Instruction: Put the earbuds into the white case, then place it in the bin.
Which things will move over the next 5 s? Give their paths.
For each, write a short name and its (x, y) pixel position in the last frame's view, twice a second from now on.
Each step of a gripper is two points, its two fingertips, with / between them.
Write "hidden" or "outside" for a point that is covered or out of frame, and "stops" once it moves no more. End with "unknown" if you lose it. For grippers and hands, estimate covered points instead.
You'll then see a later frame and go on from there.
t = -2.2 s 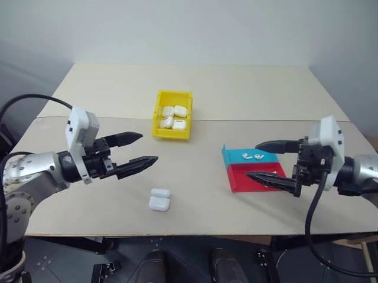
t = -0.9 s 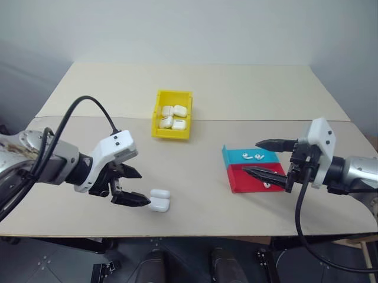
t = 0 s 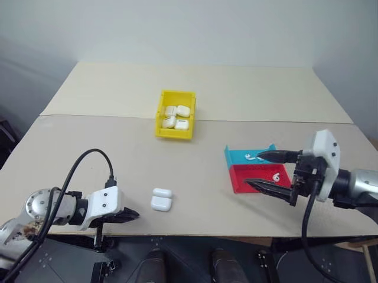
white earbud charging case: (162, 199) (162, 199) (164, 194) (166, 190) stops
left gripper: (140, 215)/(136, 218) (156, 213)/(152, 215) (160, 205)/(155, 208) (156, 193)/(151, 196) (151, 177)/(147, 191) (156, 160)/(158, 188) (160, 163)/(169, 187) (154, 170)/(161, 196) (157, 176)/(164, 202) (160, 180)/(166, 206) (162, 181)/(168, 205)

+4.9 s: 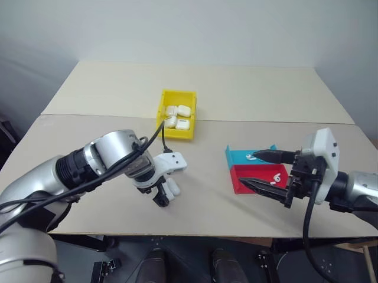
white earbud charging case: (168, 189) (169, 189) (169, 169) (169, 145) (168, 124) (184, 141) (199, 156) (202, 161) (204, 166) (203, 163) (202, 158)
white earbud: (271, 185) (271, 185) hidden hidden hidden hidden (270, 185) (269, 184) (268, 184) (261, 169) (251, 151)
left gripper: (161, 181)/(167, 205) (164, 183)/(171, 206) (166, 165)/(173, 185) (168, 143)/(176, 160) (169, 124)/(177, 139) (186, 134)/(190, 160) (202, 143)/(204, 178) (204, 148)/(207, 183) (207, 153)/(210, 189) (206, 150)/(209, 185) (204, 147)/(208, 181)
right gripper: (251, 154)/(238, 179) (251, 154)/(238, 179) (252, 153)/(239, 177) (253, 151)/(239, 175) (254, 148)/(240, 172) (263, 151)/(253, 177) (273, 156)/(266, 183) (268, 166)/(269, 187) (264, 176)/(271, 190) (258, 163)/(261, 175) (250, 146)/(250, 156)

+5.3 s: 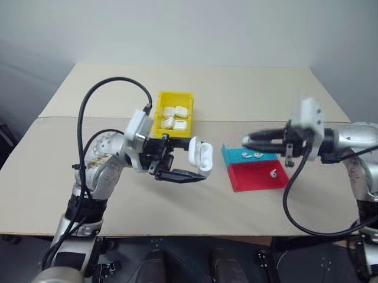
white earbud charging case: (201, 156) (201, 150) (202, 151) (204, 150) (206, 152) (206, 147) (209, 143) (207, 144) (206, 145) (204, 144) (202, 142)
white earbud: (246, 140) (225, 119) (212, 128) (209, 136) (211, 143) (210, 140) (214, 136) (211, 137) (210, 137) (208, 137) (206, 135)
left gripper: (203, 144)/(207, 178) (203, 140)/(206, 172) (204, 141)/(207, 171) (207, 141)/(210, 171) (209, 142)/(211, 172) (208, 138)/(211, 168) (211, 134)/(216, 164) (210, 136)/(214, 165) (208, 136)/(213, 166) (207, 135)/(212, 166) (205, 134)/(209, 164)
right gripper: (246, 136)/(243, 144) (225, 116)/(218, 124) (213, 124)/(205, 133) (211, 131)/(203, 140) (215, 129)/(208, 151) (245, 113)/(234, 141) (234, 128)/(238, 149) (240, 142)/(244, 156) (240, 148)/(242, 157) (241, 147)/(242, 153) (243, 137)/(242, 142)

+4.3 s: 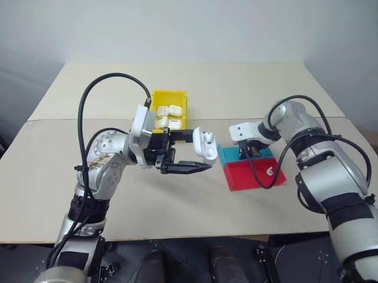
white earbud charging case: (205, 145) (203, 143) (201, 143) (199, 144) (197, 145) (196, 145) (199, 141) (206, 136) (208, 137) (208, 140) (209, 140)
white earbud: (209, 137) (207, 136) (205, 135) (203, 137) (201, 138) (200, 138) (203, 133) (211, 128) (212, 129) (212, 132) (213, 132)
white earbud: (243, 154) (243, 154) (244, 154) (243, 153) (242, 153) (241, 149) (242, 130) (234, 119) (218, 132) (214, 138) (215, 141)
left gripper: (208, 136)/(213, 166) (206, 134)/(210, 164) (203, 134)/(208, 164) (201, 135)/(206, 165) (200, 136)/(205, 166) (199, 137)/(204, 166) (201, 133)/(206, 162) (208, 128)/(213, 157) (210, 129)/(214, 158) (210, 132)/(214, 160) (211, 132)/(215, 160)
right gripper: (240, 152)/(242, 157) (242, 141)/(242, 147) (244, 138)/(243, 145) (244, 146)/(246, 155) (242, 149)/(245, 156) (241, 146)/(241, 152) (243, 126)/(241, 134) (236, 115)/(230, 124) (220, 127)/(214, 136) (217, 133)/(210, 143) (220, 137)/(216, 150)

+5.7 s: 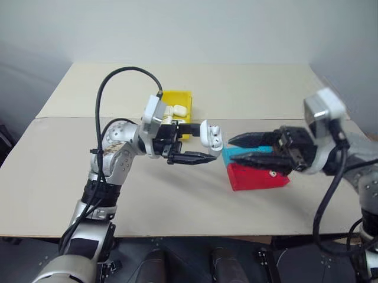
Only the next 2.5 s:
white earbud charging case: (211, 137) (221, 141) (222, 140) (211, 125) (184, 98) (185, 108)
white earbud: (216, 130) (225, 135) hidden hidden hidden hidden
white earbud: (216, 142) (227, 144) hidden hidden hidden hidden
left gripper: (213, 130)/(217, 158) (223, 134)/(227, 158) (222, 135)/(226, 157) (208, 120)/(217, 137) (178, 99)/(194, 104) (179, 107)/(191, 111)
right gripper: (228, 141)/(230, 158) (212, 122)/(212, 126) (213, 133)/(211, 136) (226, 121)/(225, 124) (237, 117)/(239, 120) (234, 121)/(237, 124)

